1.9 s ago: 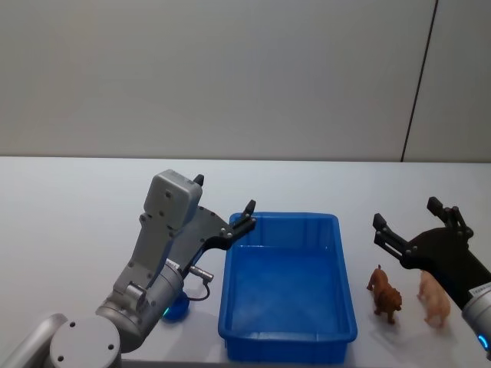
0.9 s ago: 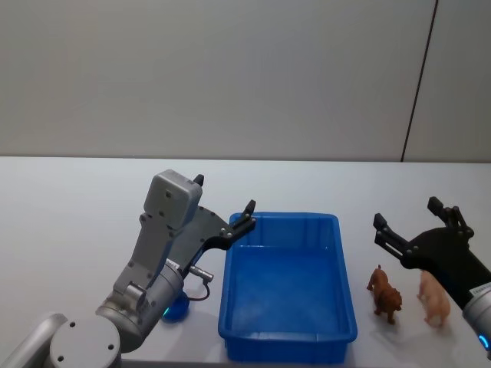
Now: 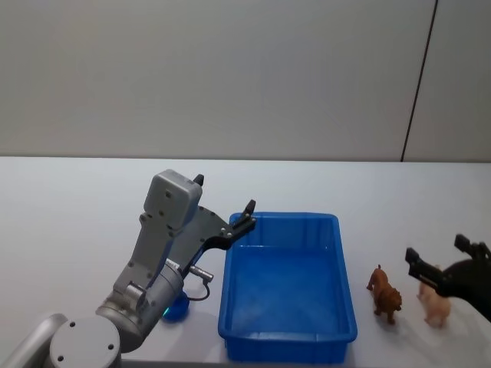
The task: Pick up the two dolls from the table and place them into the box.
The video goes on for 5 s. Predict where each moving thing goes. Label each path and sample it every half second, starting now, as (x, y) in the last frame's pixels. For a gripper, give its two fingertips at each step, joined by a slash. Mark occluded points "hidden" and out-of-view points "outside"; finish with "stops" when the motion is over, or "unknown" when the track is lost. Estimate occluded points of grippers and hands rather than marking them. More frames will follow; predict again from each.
pink toy pig: (434, 296) (434, 296) (434, 296) (434, 296) (432, 291) (429, 268) (412, 228) (362, 220) (302, 252) (303, 296) (303, 296)
robot's right gripper: (407, 258)/(453, 244) (414, 288)/(458, 274) (414, 302)/(458, 288) (411, 306)/(450, 295) (414, 306)/(435, 301) (420, 283)/(437, 278) (403, 241)/(420, 234) (352, 232)/(367, 223) (301, 249)/(316, 238) (291, 259)/(322, 233) (327, 258)/(364, 233)

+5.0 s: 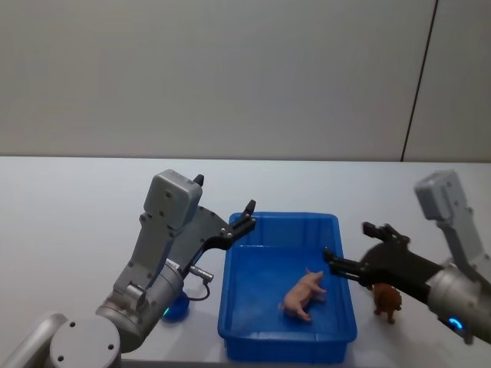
brown toy lion: (384, 294) (384, 294) (384, 294) (384, 294) (384, 293) (382, 288) (384, 256) (372, 230) (341, 224) (316, 234) (294, 248)
robot's right gripper: (327, 258)/(364, 233) (356, 281)/(396, 258) (370, 293)/(410, 273) (370, 309)/(408, 291) (368, 309)/(401, 295) (372, 297)/(390, 289) (378, 272)/(396, 263) (367, 231)/(385, 220) (332, 232)/(348, 220) (308, 247)/(335, 225) (334, 248)/(369, 221)

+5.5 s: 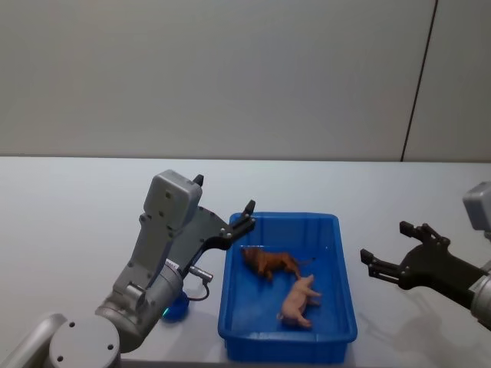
robot's left gripper: (198, 178)/(246, 202) (165, 189)/(214, 213) (136, 214)/(182, 236) (150, 230)/(192, 252) (153, 245)/(195, 267) (150, 259)/(191, 281) (165, 268)/(204, 291) (166, 274)/(205, 298) (164, 275)/(204, 299) (165, 278)/(204, 301) (155, 281)/(191, 301)
robot's right gripper: (363, 258)/(400, 231) (371, 261)/(408, 234) stops

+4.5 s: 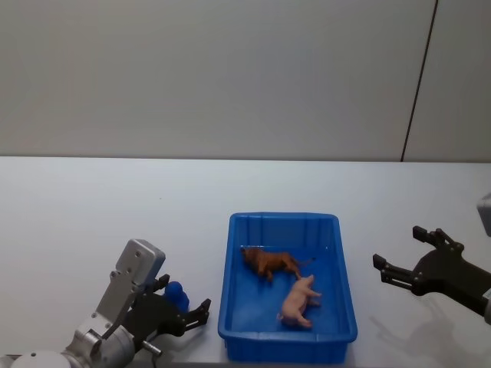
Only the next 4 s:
blue rubber duck: (173, 301) (173, 301) (170, 301) (174, 289) (182, 269) (224, 227) (267, 278) (265, 293) (258, 294)
robot's left gripper: (165, 278)/(204, 301) (155, 281)/(191, 301) (160, 286)/(178, 297) (166, 288)/(175, 293) (177, 256)/(184, 259) (225, 212)/(229, 215) (254, 193)/(273, 209) (245, 176)/(285, 206) unknown

